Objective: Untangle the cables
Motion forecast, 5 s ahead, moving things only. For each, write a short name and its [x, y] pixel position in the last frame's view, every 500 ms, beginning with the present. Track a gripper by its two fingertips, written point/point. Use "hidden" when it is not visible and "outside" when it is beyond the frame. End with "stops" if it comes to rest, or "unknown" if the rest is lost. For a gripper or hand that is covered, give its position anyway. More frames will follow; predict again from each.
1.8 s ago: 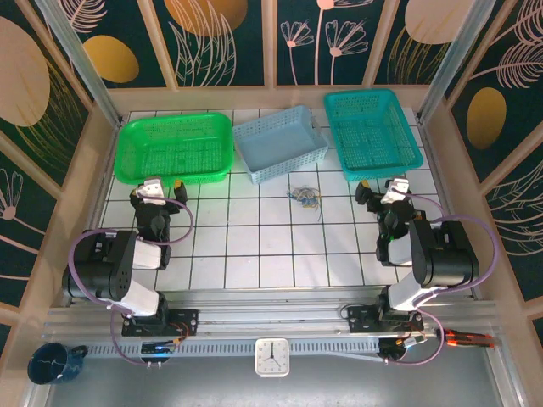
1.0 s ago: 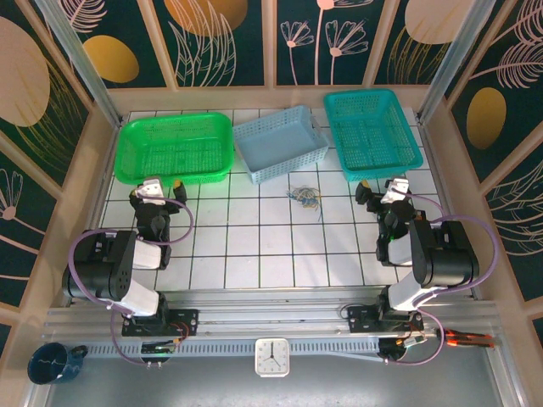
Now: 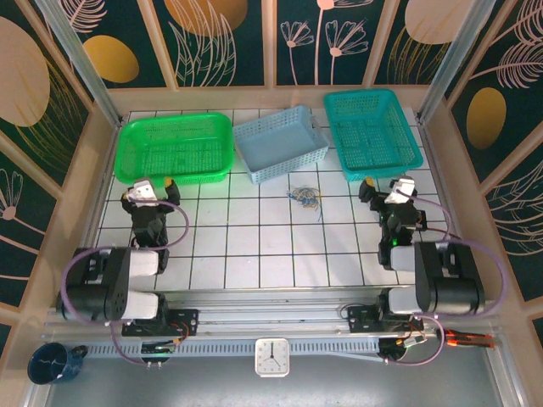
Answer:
blue cable: [306, 199] [306, 199] [306, 199] [306, 199] [292, 207] [272, 218] [264, 224] [260, 230] [256, 237] stops
yellow cable: [308, 198] [308, 198] [308, 198] [308, 198] [295, 206] [275, 217] [265, 222] [261, 229] [258, 237] stops
white cable: [304, 196] [304, 196] [304, 196] [304, 196] [291, 203] [271, 213] [262, 220] [259, 227] [255, 234] stops
robot's left gripper: [134, 188]/[164, 179] [132, 175]/[160, 164] [178, 185]/[203, 176] [195, 189]/[219, 181] [197, 182]/[221, 175] [203, 182]/[226, 176] [205, 192]/[228, 185] [201, 196]/[224, 188] [196, 193]/[219, 185] [203, 187]/[227, 181] [220, 196]/[245, 193]
robot's right gripper: [370, 178]/[400, 182] [387, 154]/[412, 169] [306, 184]/[330, 188] [295, 180]/[318, 183] [266, 205]/[286, 204] [274, 198]/[294, 200] [250, 207]/[268, 207] [242, 199]/[259, 198] [236, 219]/[251, 216] [263, 216]/[281, 214] [261, 238]/[272, 234]

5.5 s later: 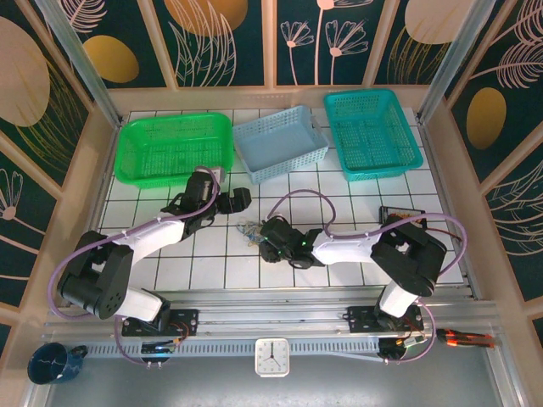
blue cable: [254, 233] [260, 229] [267, 225] [270, 223] [273, 215] [276, 206] [276, 201] [274, 204] [283, 218] [284, 220] [280, 218]
yellow cable: [256, 235] [263, 230] [270, 224] [272, 222] [274, 217] [277, 211] [277, 208] [274, 211] [283, 224] stops
white cable: [253, 232] [260, 228] [267, 224] [270, 222] [271, 216] [275, 210] [274, 206] [271, 209] [281, 223] stops
robot's left gripper: [222, 198]/[247, 195] [223, 199]/[248, 196] [225, 199]/[250, 197] [244, 204]/[268, 210] [255, 208]/[278, 219] [262, 212]/[277, 219] [258, 218]/[273, 225] [247, 214]/[267, 222] [252, 205]/[273, 215] [268, 209]/[283, 219] [277, 211]/[286, 217]
robot's right gripper: [265, 248]/[275, 245] [275, 245]/[275, 244] [291, 221]/[291, 221] [289, 214]/[289, 214] [286, 208]/[286, 208] [286, 196]/[287, 196] [287, 178]/[287, 178] [285, 187]/[286, 187] [282, 197]/[282, 197] [282, 198]/[282, 198] [280, 191]/[280, 191]

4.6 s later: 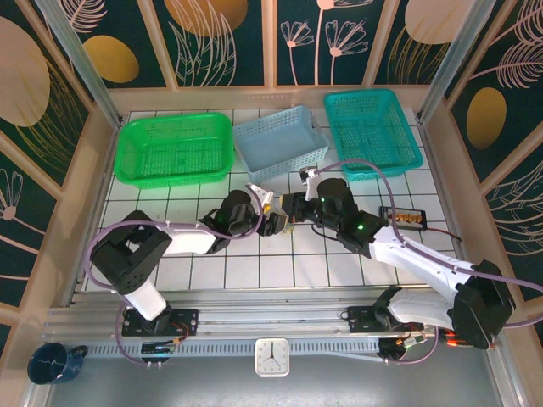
blue cable: [283, 220] [280, 218] [282, 221] [281, 221] [281, 221] [281, 221] [281, 221] [280, 215] [280, 195] [284, 170] [296, 138]
yellow cable: [284, 226] [282, 226] [277, 229] [277, 229] [277, 229] [277, 229] [277, 229] [277, 229] [277, 229] [277, 230] [281, 209]
white cable: [282, 225] [278, 225] [274, 229] [274, 229] [274, 229] [274, 229] [274, 229] [274, 229] [274, 229] [274, 230] [278, 210]
robot's left gripper: [270, 208]/[285, 217] [277, 212]/[286, 217] [271, 222]/[279, 226] stops
robot's right gripper: [282, 198]/[282, 198] [279, 184]/[280, 184] [294, 134]/[294, 134] [292, 184]/[305, 186] [296, 210]/[310, 213] [293, 201]/[304, 204] [297, 204]/[300, 205] [297, 191]/[298, 191] [293, 121]/[294, 121] [299, 92]/[299, 92] [313, 57]/[314, 57]

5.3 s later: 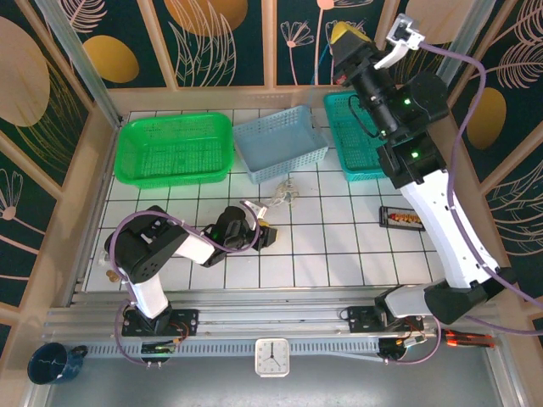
blue cable: [304, 120] [322, 119] [303, 144] [286, 156] [296, 153] [320, 133] [345, 109] [346, 95] [310, 90] [301, 69] [284, 93]
yellow cable: [284, 193] [320, 184] [297, 205] [275, 216] [275, 222] [274, 226] stops
white cable: [282, 195] [318, 184] [295, 206] [273, 216] [272, 222] [271, 226] [270, 228] stops
robot's left gripper: [268, 226]/[277, 231] [266, 222]/[278, 229] [270, 205]/[285, 214] [274, 208]/[285, 214] [273, 214]/[280, 218] [273, 217]/[278, 220] [271, 221]/[276, 224] [267, 212]/[283, 220] [251, 188]/[274, 195] [232, 193]/[258, 196] [230, 195]/[256, 198]
robot's right gripper: [338, 27]/[338, 27] [336, 34]/[336, 34] [318, 60]/[318, 60] [293, 88]/[293, 88] [322, 75]/[322, 75] [360, 51]/[360, 51] [410, 6]/[410, 6] [378, 7]/[378, 7] outside outside [297, 29]/[297, 29]

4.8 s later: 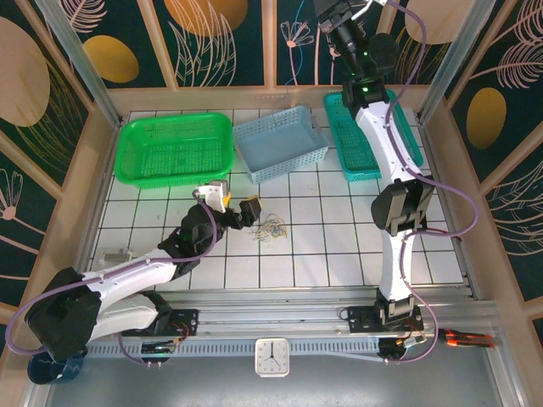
blue cable: [295, 61] [266, 142] [271, 153] [277, 151] [282, 153] [275, 155] stops
robot's left gripper: [231, 194]/[256, 197] [228, 195]/[254, 198] [227, 195]/[252, 196] [227, 195]/[252, 196] [226, 195]/[252, 195] [226, 195]/[252, 195] [227, 196]/[252, 196] [227, 197]/[253, 197] [227, 196]/[252, 197] [232, 197]/[257, 198] [242, 213]/[266, 212]
robot's right gripper: outside [283, 93]/[283, 93] [277, 123]/[277, 123] [290, 113]/[290, 113] [298, 110]/[298, 110] [281, 98]/[281, 98] [284, 107]/[284, 107] [267, 142]/[270, 142] [260, 114]/[274, 112] [284, 138]/[299, 139] [277, 197]/[296, 197]

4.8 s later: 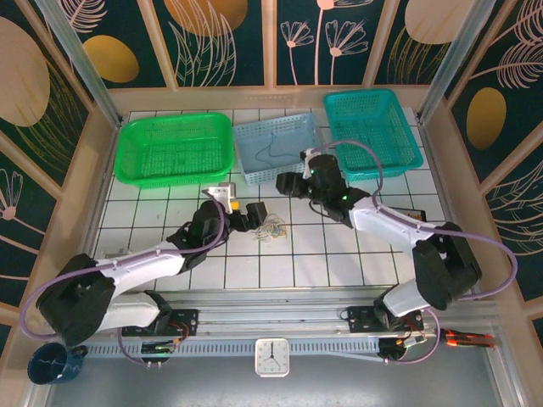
robot's left gripper: [239, 204]/[263, 204] [241, 221]/[263, 219] [237, 225]/[259, 222] [235, 227]/[257, 224] [234, 227]/[256, 224] [234, 228]/[256, 224] [233, 227]/[256, 224] [231, 227]/[254, 225] [235, 219]/[258, 221] [242, 219]/[263, 226] [246, 218]/[267, 226]
robot's right gripper: [280, 178]/[297, 179] [278, 206]/[296, 207] [272, 224]/[281, 225] [265, 221]/[275, 221] [265, 223]/[275, 224] [267, 224]/[274, 224] [272, 225]/[272, 225] [265, 209]/[265, 209] [265, 215]/[265, 215] stops

